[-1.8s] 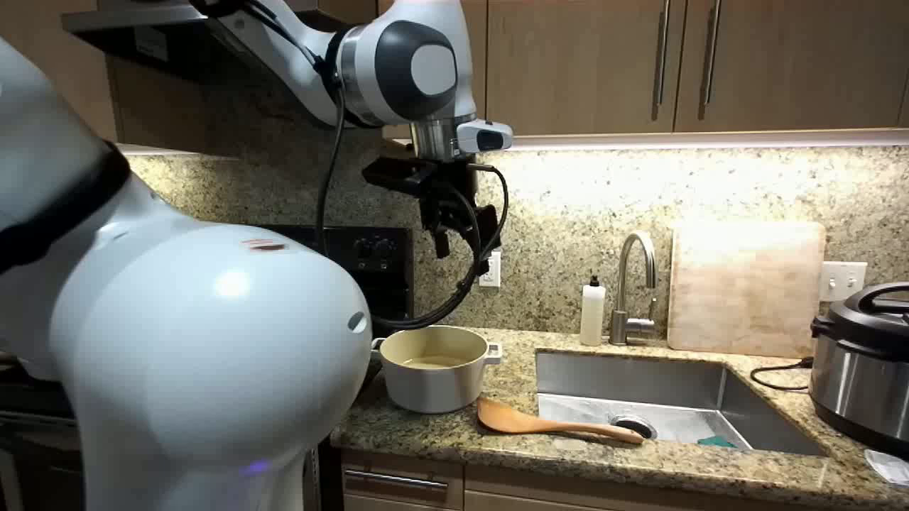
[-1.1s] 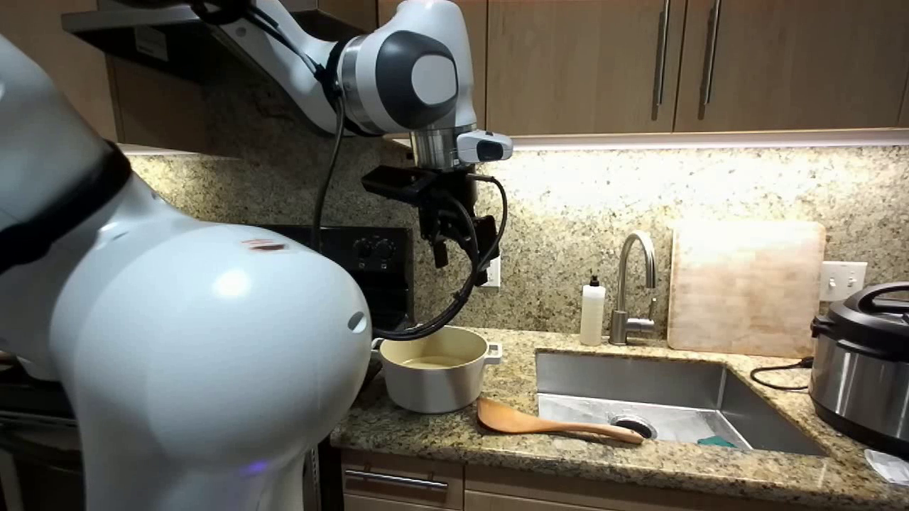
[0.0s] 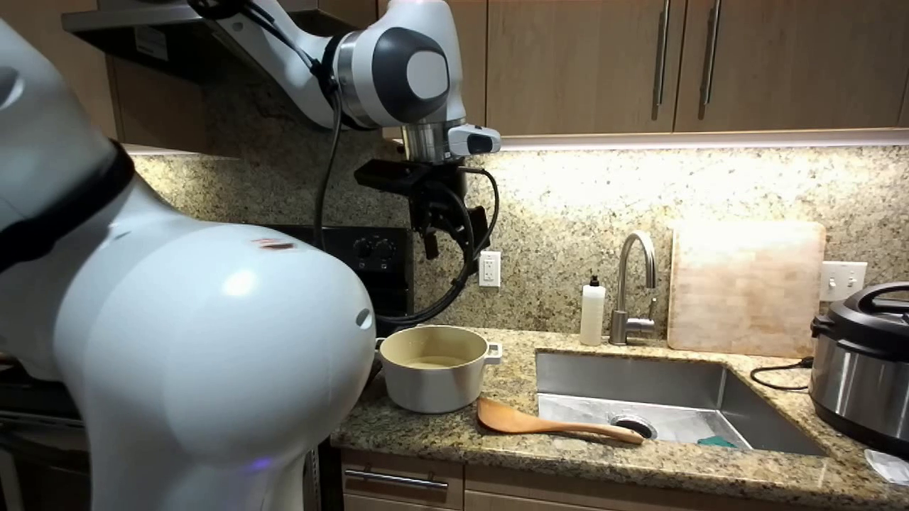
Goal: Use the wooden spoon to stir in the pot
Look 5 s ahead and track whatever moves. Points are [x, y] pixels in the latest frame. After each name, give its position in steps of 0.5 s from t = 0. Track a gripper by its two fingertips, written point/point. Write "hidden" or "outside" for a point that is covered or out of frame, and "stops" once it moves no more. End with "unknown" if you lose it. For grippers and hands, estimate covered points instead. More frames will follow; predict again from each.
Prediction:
gripper: [470, 274]/[435, 261] [499, 274]/[464, 259] [542, 261]/[506, 245] [546, 265]/[511, 247] [563, 276]/[534, 255] [595, 311]/[574, 286] [610, 351]/[592, 325] [628, 374]/[609, 349] [631, 382]/[612, 357] [630, 416]/[612, 392] [626, 437]/[609, 413]

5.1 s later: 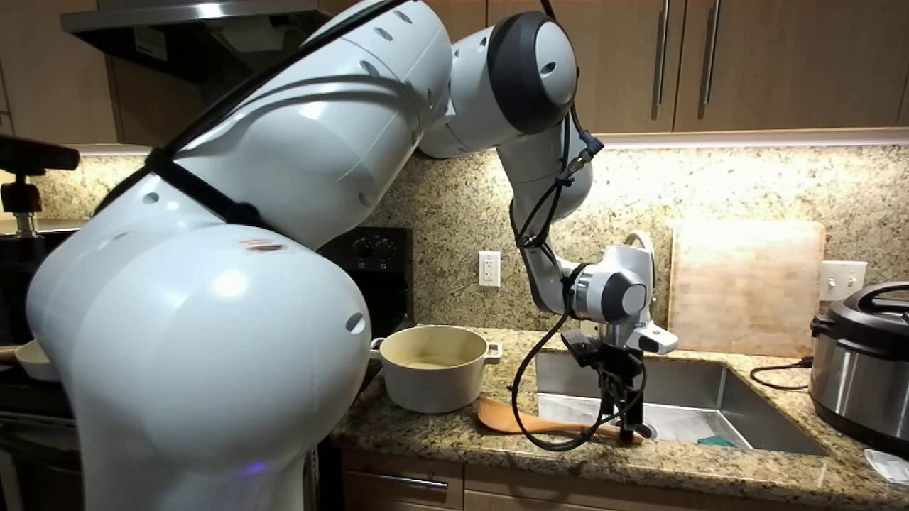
wooden spoon: [551, 423] [551, 423] [550, 424] [544, 425] [541, 428] [527, 417] [506, 395] [517, 374] [541, 353] [539, 332] [528, 310]
gripper: [625, 442]/[609, 417] [623, 447]/[610, 428] [623, 444]/[617, 436] [618, 441]/[613, 434] [622, 431]/[617, 425] [603, 400]/[596, 394] [557, 358]/[549, 352] [562, 324]/[555, 319] [558, 306]/[550, 301] [545, 296]/[537, 291] [542, 267]/[534, 263]

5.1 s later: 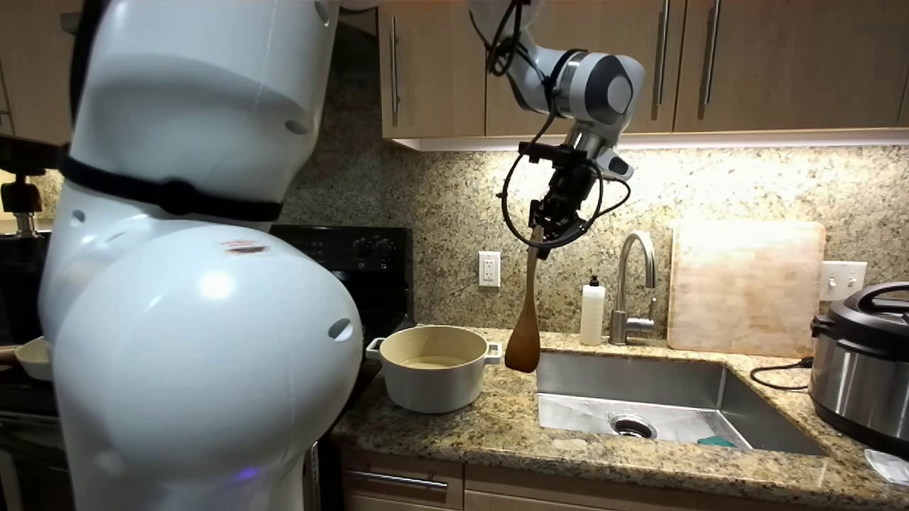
wooden spoon: [527, 307] [509, 274] [483, 300] [452, 355] [436, 365] stops
gripper: [540, 261]/[532, 257] [525, 221]/[516, 217] [494, 219]/[486, 216] [471, 234]/[471, 234] [465, 251]/[464, 250] [469, 265]/[467, 265] [484, 290]/[464, 288] [491, 297]/[458, 295] [497, 301]/[458, 300] [513, 342]/[468, 345] [530, 349]/[486, 359]

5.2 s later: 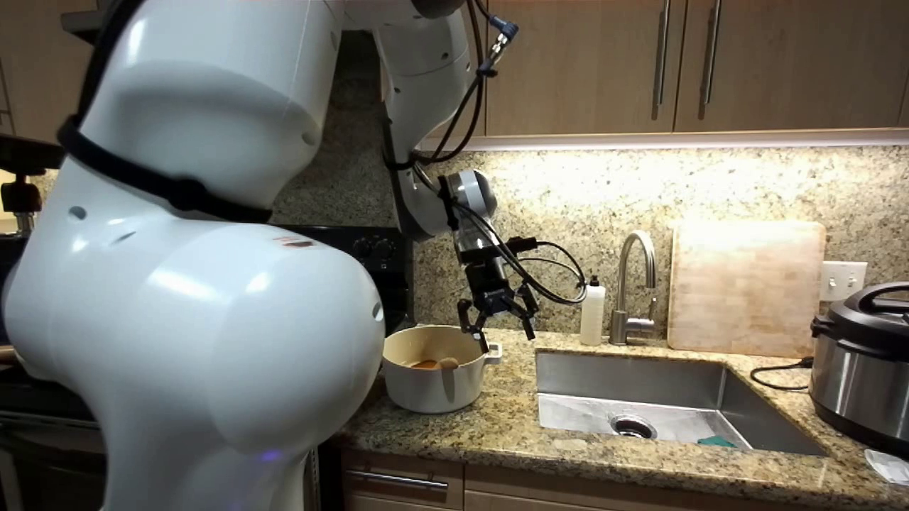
gripper: [531, 341]/[489, 354] [498, 346]/[461, 362] [488, 334]/[453, 351] [475, 337]/[435, 349] [469, 353]/[428, 363] [467, 367]/[432, 373] [458, 371]/[442, 372] [459, 359]/[446, 360] [460, 343]/[448, 344] [452, 350]/[440, 350] [455, 349]/[442, 350]

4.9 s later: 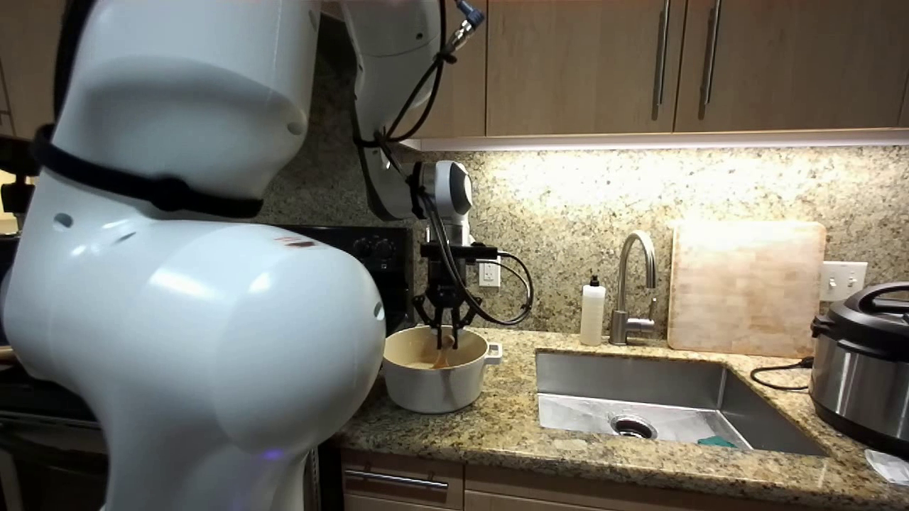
wooden spoon: [442, 359] [457, 347] [457, 343] [451, 344] [441, 347] [426, 352] [430, 353] [437, 350] [445, 346] [444, 346] [432, 351]
gripper: [454, 350]/[441, 351] [465, 336]/[451, 337] [466, 322]/[453, 325] [457, 327]/[444, 329] [449, 331]/[437, 333] [437, 340]/[425, 341] [442, 340]/[430, 342] [457, 327]/[444, 329] [462, 323]/[450, 325] [456, 327]/[444, 329] [443, 332]/[431, 334]

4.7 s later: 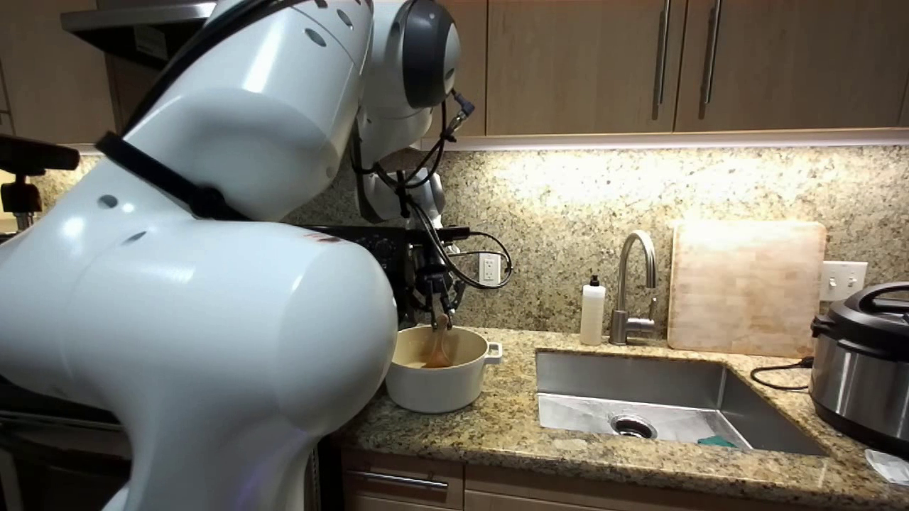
gripper: [449, 330]/[437, 332] [441, 335]/[429, 338] [449, 337]/[437, 340] [463, 331]/[451, 335] [453, 333]/[441, 338] [441, 334]/[430, 340] [450, 334]/[439, 340] [466, 331]/[455, 337] [469, 322]/[458, 328] [446, 328]/[436, 334] [443, 331]/[433, 338]

